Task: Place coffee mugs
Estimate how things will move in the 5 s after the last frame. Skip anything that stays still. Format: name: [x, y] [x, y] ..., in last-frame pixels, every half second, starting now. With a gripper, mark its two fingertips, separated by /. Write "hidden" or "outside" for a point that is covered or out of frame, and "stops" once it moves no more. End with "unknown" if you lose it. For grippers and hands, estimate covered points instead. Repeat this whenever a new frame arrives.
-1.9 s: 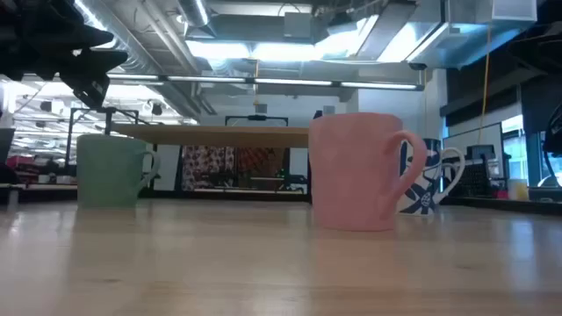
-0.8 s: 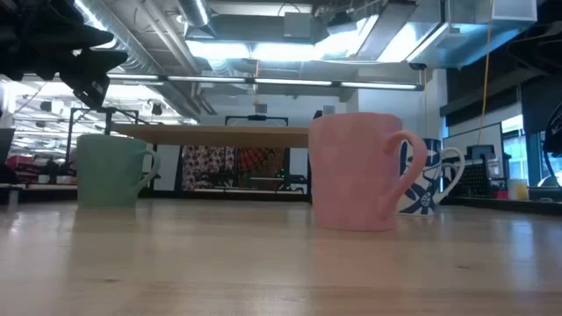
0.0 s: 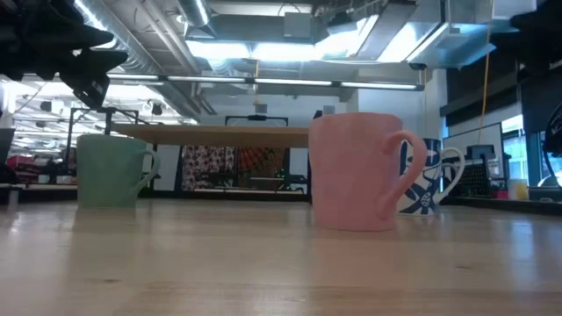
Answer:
green mug: [114, 171] [114, 171] [114, 171] [114, 171] [114, 171] [114, 171] [114, 171] [114, 171] [125, 159] [179, 101] [226, 57]
robot's left gripper: [125, 56]/[111, 40] [127, 33]/[114, 13] [126, 1]/outside outside [103, 66]/[88, 50] [108, 92]/[93, 81] [105, 139]/[88, 135] [105, 151]/[92, 148] [96, 165]/[95, 165] [166, 89]/[166, 87] [239, 50]/[239, 49]
robot's right gripper: [520, 2]/[501, 21] [503, 5]/[491, 26] [497, 16]/[488, 36] [497, 17]/[488, 36] [499, 19]/[489, 37] [500, 22]/[486, 46] [503, 19]/[485, 49] [503, 21]/[485, 50] [503, 22]/[485, 50] [503, 23]/[485, 51] [503, 26]/[485, 53]

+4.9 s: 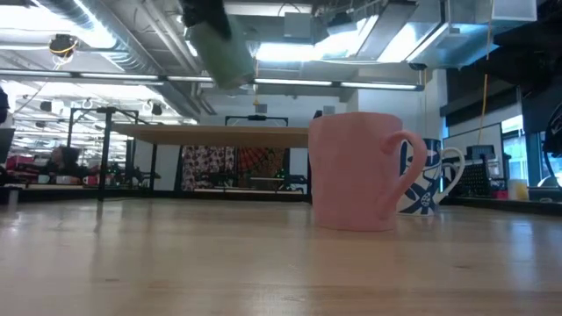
green mug: [223, 54] [239, 73] [254, 92] [268, 108] [272, 110] [272, 110] [272, 110] [278, 111] [283, 111] stops
robot's left gripper: [230, 42]/[231, 41] [267, 81]/[268, 80] [268, 104]/[269, 104] [271, 103]/[272, 103] [290, 86]/[291, 85] [260, 28]/[261, 27] [239, 84]/[240, 84] [258, 92]/[258, 92] [269, 96]/[269, 96] [291, 29]/[291, 23] [275, 6]/outside
robot's right gripper: [503, 26]/[485, 53] [503, 26]/[485, 53] [503, 28]/[485, 54] [503, 28]/[485, 54] [503, 29]/[485, 54] [503, 32]/[485, 56] [502, 33]/[485, 57] [502, 34]/[485, 57] [502, 34]/[485, 58] [502, 7]/[484, 33] outside

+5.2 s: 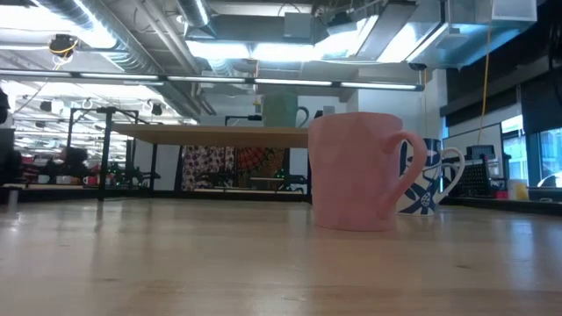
blue and white floral mug: [419, 176] [419, 176] [419, 176] [419, 176] [419, 176] [421, 176] [421, 176] [416, 176] [416, 176] [416, 176] [400, 141]
robot's right gripper: outside outside outside outside/[411, 3] [469, 122]/[434, 117] [469, 142]/[430, 133] [440, 130]/[416, 123] [463, 152]/[454, 148] [456, 157]/[449, 150] [450, 153]/[448, 150] [452, 158]/[452, 157]

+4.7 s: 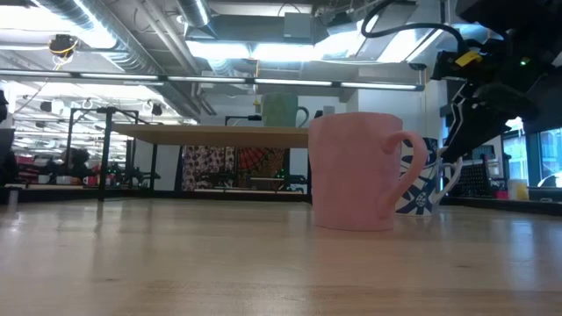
blue and white floral mug: [415, 176] [390, 118] [364, 60] [339, 2] [338, 1] [338, 1] [335, 0] hidden hidden hidden hidden
robot's left gripper: outside outside outside outside [273, 2]/outside [291, 6]/outside outside outside outside outside outside
robot's right gripper: [450, 153]/[448, 150] [451, 160]/[451, 159] [424, 114]/[424, 113] outside outside outside outside outside outside outside outside

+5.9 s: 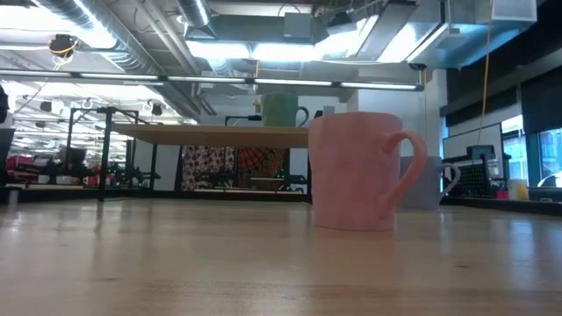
blue and white floral mug: hidden hidden hidden hidden hidden hidden [331, 40] [316, 85] [297, 134] [292, 151] [293, 158]
robot's right gripper: outside outside outside outside outside outside [352, 11]/[352, 11] [330, 81]/[330, 81] [306, 118]/[306, 118] [303, 143]/[303, 143] [315, 156]/[316, 155]

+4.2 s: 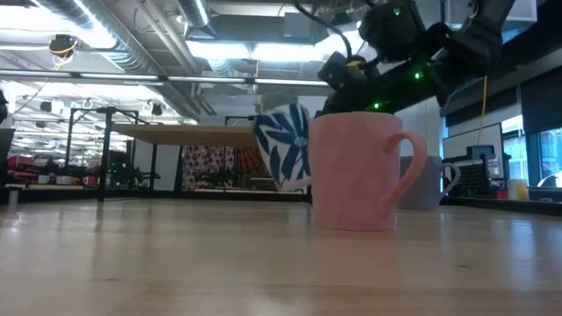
blue and white floral mug: [292, 147] [292, 154] [293, 161] [294, 169] [296, 172] [295, 172] [295, 172] [285, 172] [276, 171] [277, 134] [280, 89]
robot's left gripper: outside outside outside outside [276, 45]/[278, 5] [285, 74]/[264, 41] [292, 143]/[271, 135] [281, 166]/[270, 165] [276, 166]/[275, 165] [273, 118]/[273, 117] [284, 48]/[283, 47]
robot's right gripper: [303, 131]/[303, 131] [312, 151]/[312, 150] [310, 163]/[312, 156] [316, 182]/[317, 169] [333, 179]/[328, 164] [365, 166]/[354, 154] [404, 151]/[387, 141] [447, 129]/[431, 119] [453, 125]/[439, 116] stops

